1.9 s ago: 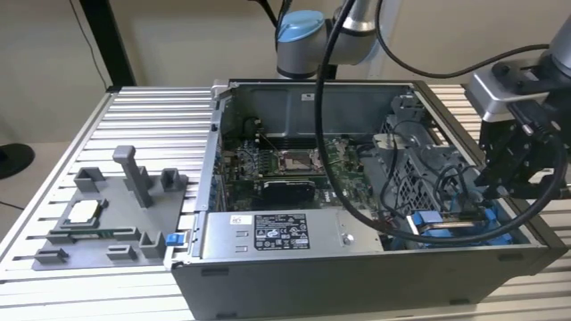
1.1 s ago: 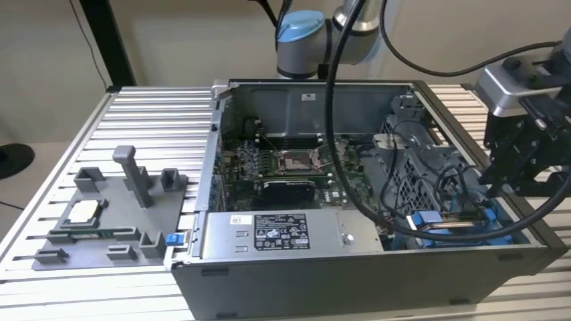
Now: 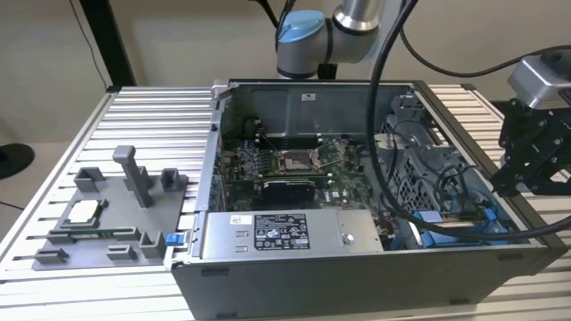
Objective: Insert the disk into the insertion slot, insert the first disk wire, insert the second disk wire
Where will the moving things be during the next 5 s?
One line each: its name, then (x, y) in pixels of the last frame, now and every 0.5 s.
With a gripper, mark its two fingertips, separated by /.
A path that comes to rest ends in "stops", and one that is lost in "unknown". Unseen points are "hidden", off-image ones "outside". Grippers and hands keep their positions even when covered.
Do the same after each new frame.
gripper: (502, 187)/(502, 187) (510, 186)/(510, 186) (508, 187)/(508, 187) (506, 188)/(506, 188) (505, 189)/(505, 189) (508, 189)/(508, 189) (510, 188)/(510, 188) (507, 187)/(507, 187) (492, 155)/(539, 210) stops

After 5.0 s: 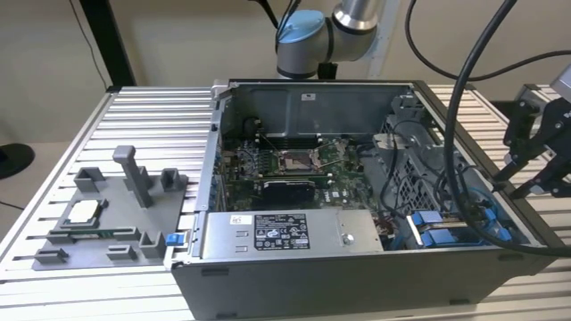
gripper: (491, 155)/(538, 210) (488, 155)/(535, 210) (488, 156)/(534, 210) (487, 156)/(534, 211) (487, 157)/(533, 211) (490, 169)/(517, 200) (497, 186)/(497, 186) stops

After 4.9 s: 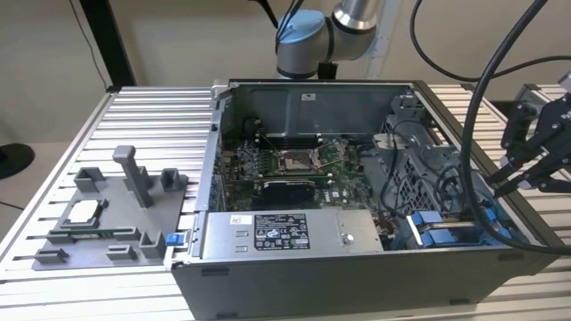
gripper: (496, 185)/(496, 185) (498, 182)/(498, 182) (501, 184)/(501, 184) (490, 155)/(534, 212) (489, 157)/(532, 214) (487, 156)/(529, 212) (496, 184)/(496, 184) (495, 183)/(495, 183) (494, 182)/(494, 182) (485, 151)/(523, 207) (487, 151)/(526, 208)

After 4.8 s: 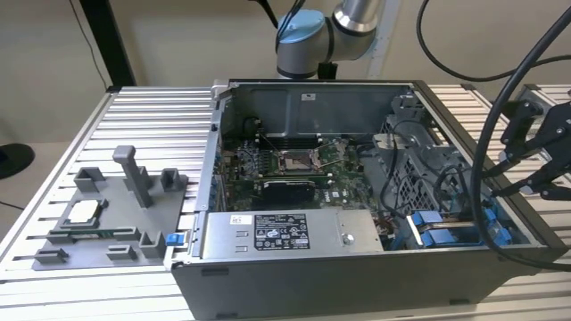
gripper: (485, 151)/(524, 208) (489, 152)/(528, 210) (491, 155)/(530, 214) (490, 158)/(530, 217) (488, 159)/(530, 218) (499, 192)/(499, 192) (498, 192)/(498, 192) (497, 193)/(497, 193) (495, 191)/(495, 191) (496, 185)/(496, 185) (495, 178)/(495, 178)

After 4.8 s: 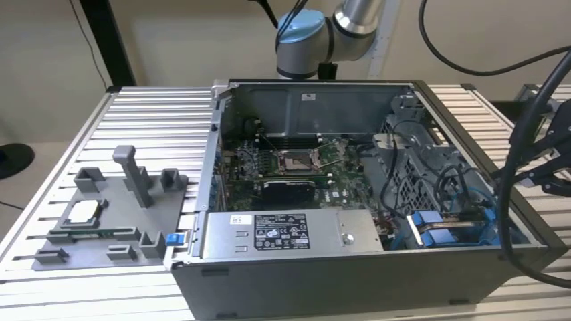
gripper: (497, 179)/(497, 179) (496, 178)/(496, 178) (489, 147)/(530, 207) (493, 149)/(539, 208) (492, 153)/(537, 211) (494, 155)/(534, 213) (492, 155)/(529, 214) (499, 187)/(499, 187) (501, 187)/(501, 187) stops

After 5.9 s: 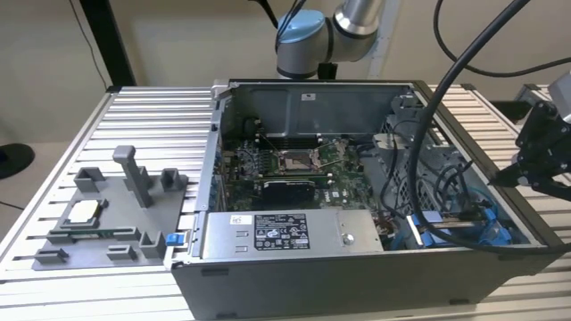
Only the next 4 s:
black disk wire: (451, 179) (448, 177) (445, 176) (441, 176) (436, 176) (433, 176) (433, 177) (435, 178) (437, 181)
gripper: (503, 179)/(503, 179) (501, 174)/(501, 174) (494, 172)/(494, 172) (483, 171)/(483, 171) (467, 172)/(467, 172) (452, 173)/(452, 173) (454, 174)/(454, 174) (461, 177)/(461, 177) (465, 181)/(465, 181)

